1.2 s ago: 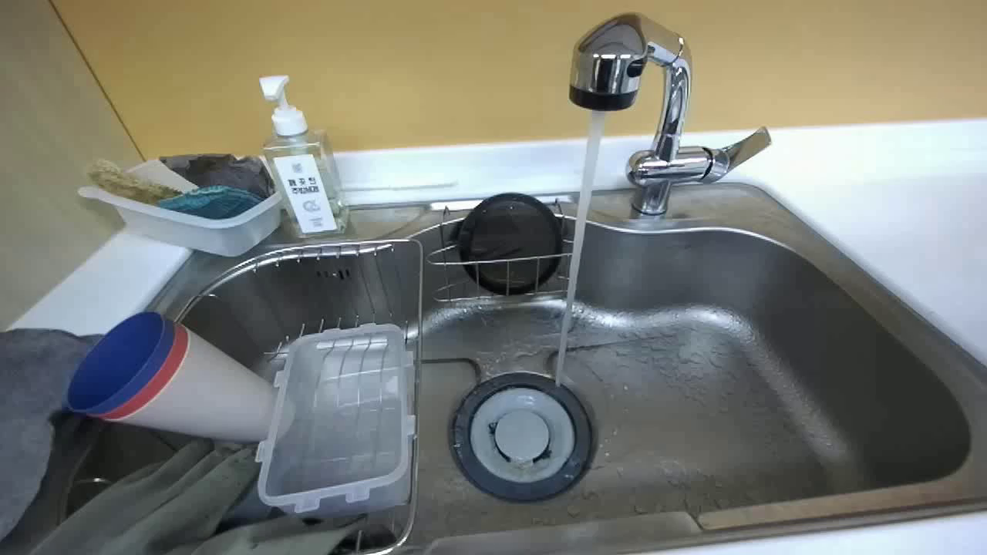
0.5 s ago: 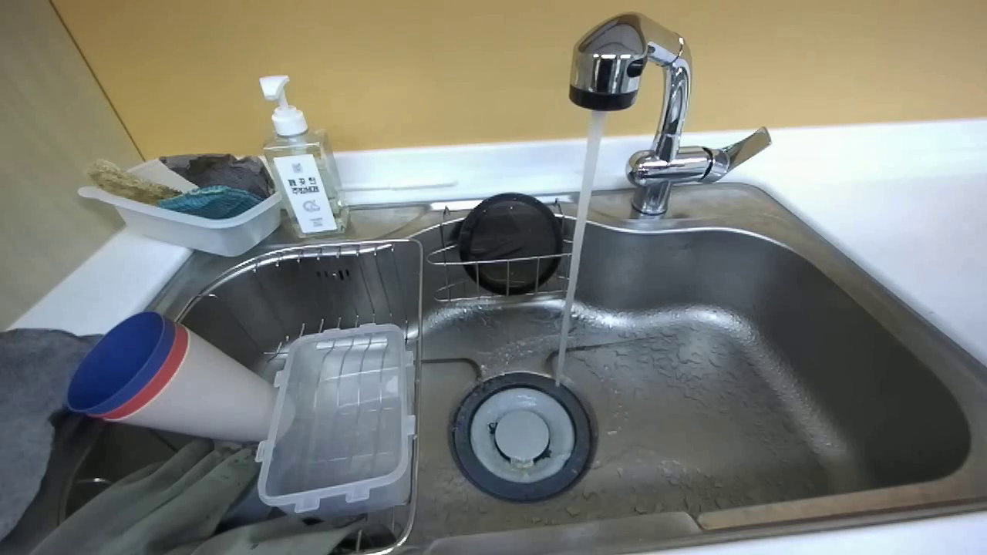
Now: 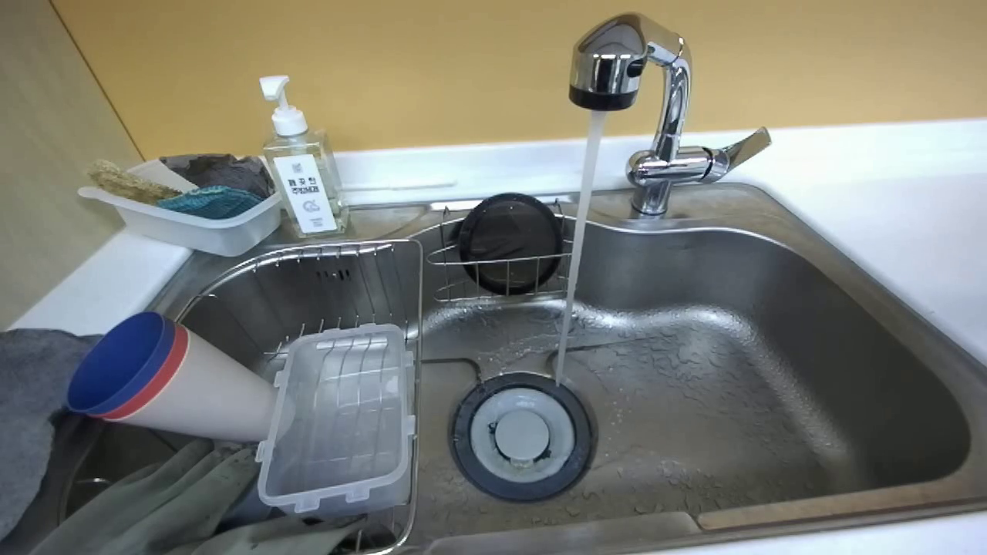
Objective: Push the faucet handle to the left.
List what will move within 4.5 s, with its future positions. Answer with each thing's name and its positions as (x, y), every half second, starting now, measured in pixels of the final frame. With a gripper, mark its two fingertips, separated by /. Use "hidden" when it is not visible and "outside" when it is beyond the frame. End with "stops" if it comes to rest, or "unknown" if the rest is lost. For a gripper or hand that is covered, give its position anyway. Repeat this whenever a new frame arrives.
black robot gripper: outside outside outside outside outside (785, 123)/(856, 119) (768, 122)/(838, 123) (736, 120)/(804, 132) (719, 120)/(783, 139) (713, 117)/(774, 139)

